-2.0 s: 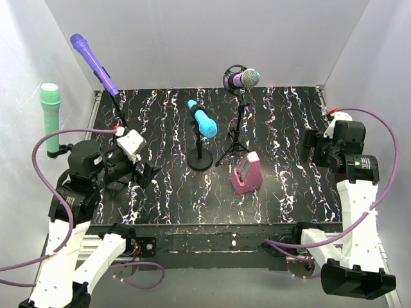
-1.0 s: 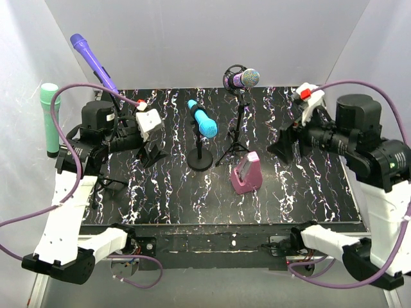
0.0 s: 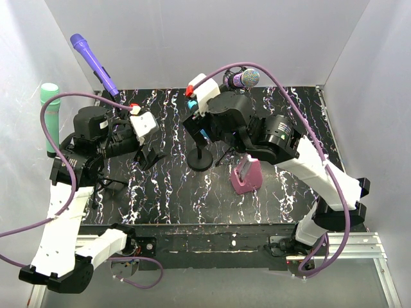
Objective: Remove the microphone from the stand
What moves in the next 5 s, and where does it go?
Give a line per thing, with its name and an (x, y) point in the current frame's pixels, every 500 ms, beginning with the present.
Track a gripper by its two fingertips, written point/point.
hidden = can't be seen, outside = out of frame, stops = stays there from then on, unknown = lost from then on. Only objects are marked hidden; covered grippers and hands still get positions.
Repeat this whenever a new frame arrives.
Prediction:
blue microphone: (203, 119) (203, 119) (203, 122) (199, 139) (195, 139) (191, 139) (194, 140) (195, 139) (192, 139) (191, 141) (191, 143)
black round-base microphone stand: (200, 143) (200, 143) (199, 145) (193, 162) (191, 163) (190, 164) (188, 168) (196, 171) stops
robot's left gripper: (155, 127)/(168, 153) (155, 128)/(169, 154) (158, 126)/(171, 153) (177, 114)/(183, 141) (190, 128)/(189, 150) (208, 137)/(205, 154) (211, 137)/(210, 147) (208, 133)/(209, 144) (208, 133)/(208, 144) (204, 135)/(205, 146) (204, 137)/(204, 148)
robot's right gripper: (193, 129)/(215, 110) (200, 131)/(217, 118) (207, 132)/(218, 122) (211, 151)/(215, 136) (209, 155)/(212, 139) (204, 150)/(207, 134) (221, 140)/(233, 117) (221, 173)/(228, 155) (201, 167)/(202, 147) (198, 162)/(200, 142) (193, 163)/(196, 143)

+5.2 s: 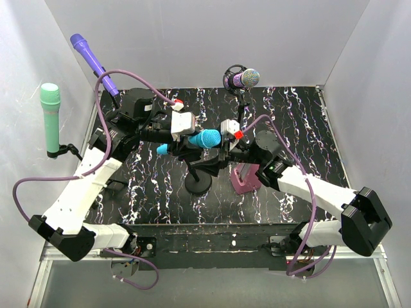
blue microphone: (191, 143) (190, 144) (192, 138) (192, 140) (190, 145) (190, 145) (191, 139) (196, 120) (200, 89) (193, 93) (186, 90)
robot's left gripper: (204, 138)/(204, 149) (202, 138)/(203, 149) (206, 129)/(207, 140) (198, 139)/(199, 151) (198, 138)/(199, 150) (198, 140)/(199, 152) (198, 136)/(199, 148) (206, 114)/(208, 127) (216, 70)/(219, 86) (205, 81)/(210, 94) (181, 67)/(191, 73)
robot's right gripper: (191, 165)/(193, 145) (189, 162)/(191, 148) (190, 158)/(193, 144) (189, 164)/(191, 149) (187, 173)/(188, 153) (187, 167)/(189, 145) (187, 159)/(187, 154) (185, 159)/(187, 148) (187, 163)/(188, 150) (199, 169)/(202, 147) (192, 125)/(204, 104)

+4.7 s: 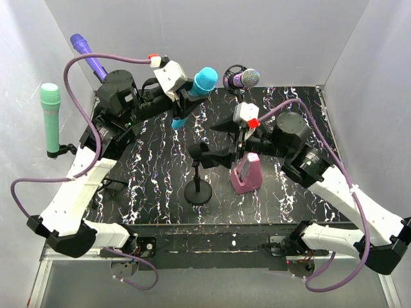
blue microphone: (194, 98) (179, 83) (176, 79) (183, 60) (259, 49) (304, 87) (293, 146) (292, 156) (292, 158) (294, 159) (301, 159)
robot's left gripper: (201, 84)/(207, 94) (175, 63)/(185, 67) (175, 62)/(185, 65) (156, 52)/(187, 64) (152, 83)/(179, 109) (156, 119)/(176, 145) (157, 137)/(171, 166) (161, 137)/(174, 166) (185, 135)/(193, 163) (198, 146)/(201, 168) (203, 148)/(205, 160)
robot's right gripper: (202, 152)/(209, 128) (175, 109)/(189, 93) (166, 92)/(177, 79) (169, 77)/(176, 69) (251, 25)/(263, 18) (292, 109)/(301, 106) (286, 153)/(293, 152) (287, 162)/(295, 161) (282, 161)/(297, 159) (285, 155)/(303, 153) (288, 157)/(306, 155)

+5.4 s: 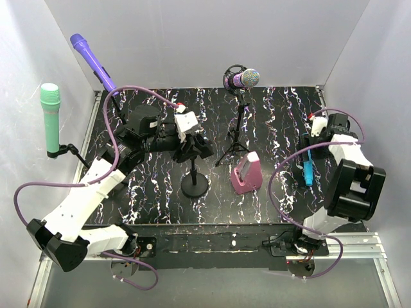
black round-base microphone stand: (195, 168) (184, 138) (185, 115) stops
black tripod stand with shock mount: (236, 117) (236, 117) (236, 117) (236, 117) (236, 117) (236, 117) (236, 117) (236, 117) (237, 118) (237, 124) (236, 129)
robot's left gripper: (196, 140)/(201, 151) (184, 102)/(193, 109) (185, 78)/(194, 83) (181, 70)/(200, 81) (185, 59)/(204, 80) (194, 80)/(207, 101) (193, 85)/(205, 109) (196, 87)/(207, 111) (215, 85)/(222, 111) (229, 81)/(235, 105) (232, 83)/(238, 103)
robot's right gripper: (302, 160)/(319, 157) (304, 159)/(316, 157) (302, 163)/(312, 161) (301, 158)/(316, 156) (300, 137)/(317, 135) (250, 107)/(269, 88) (231, 87)/(253, 74) (234, 82)/(248, 74) (242, 83)/(252, 73) (237, 81)/(243, 71) (238, 82)/(244, 72)

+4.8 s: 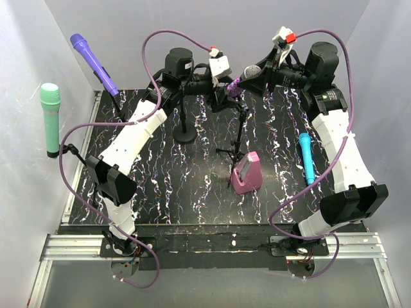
glittery purple microphone: (242, 81) (245, 80) (260, 77) (281, 88) (292, 124) (292, 151) (290, 162) (296, 164) stops
robot's left gripper: (233, 82)/(238, 103) (231, 83)/(236, 102) (228, 83)/(233, 102) (232, 82)/(239, 107) (236, 83)/(242, 111) (223, 83)/(231, 113) (210, 88)/(220, 118) (202, 97)/(213, 126) (205, 103)/(216, 130) (193, 118)/(205, 145) (186, 128)/(198, 154)
robot's right gripper: (238, 82)/(243, 72) (240, 82)/(246, 71) (258, 75)/(266, 61) (277, 75)/(290, 62) (280, 119)/(292, 114) (278, 147)/(288, 145) (275, 144)/(285, 143) (282, 151)/(292, 150) (281, 149)/(293, 148) (277, 120)/(287, 116) (246, 122)/(251, 111)

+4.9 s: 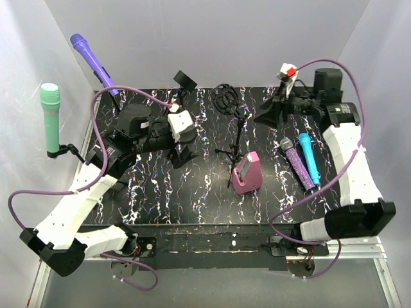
black tripod stand with shock mount: (234, 130) (234, 130) (231, 132) (205, 143) (207, 147) (210, 147) (210, 147) (211, 148) (213, 149) (213, 154) (213, 148)
robot's left gripper: (187, 129)/(198, 154) (185, 130)/(197, 156) (191, 138)/(199, 157) (190, 149)/(195, 164) (197, 155)/(201, 169) (203, 159)/(205, 167) (203, 159)/(205, 166) (206, 161)/(207, 164) (207, 162)/(208, 161) (195, 150)/(205, 156) (197, 158)/(202, 175)
robot's right gripper: (253, 118)/(259, 107) (232, 124)/(235, 113) (227, 123)/(229, 117) (201, 131)/(203, 125) (206, 137)/(207, 130) (210, 139)/(211, 132) (210, 137)/(211, 131) (213, 139)/(214, 132) (216, 145)/(217, 136) (214, 148)/(214, 140) (212, 138)/(213, 132)

